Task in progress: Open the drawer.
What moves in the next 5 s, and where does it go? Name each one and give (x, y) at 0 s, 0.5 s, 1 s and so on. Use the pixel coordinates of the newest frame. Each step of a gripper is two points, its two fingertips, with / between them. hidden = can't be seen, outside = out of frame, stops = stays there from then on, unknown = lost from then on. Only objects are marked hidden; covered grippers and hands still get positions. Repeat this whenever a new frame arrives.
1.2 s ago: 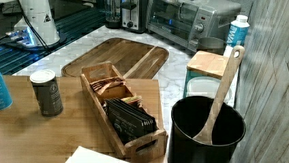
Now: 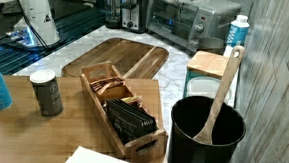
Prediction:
black robot gripper: outside outside outside (108, 50)/(115, 43) (91, 65)/(99, 58) (83, 73)/(97, 62) (79, 77)/(95, 65) (80, 77)/(95, 66) (76, 86)/(92, 75) (77, 81)/(94, 70) (78, 76)/(96, 65)

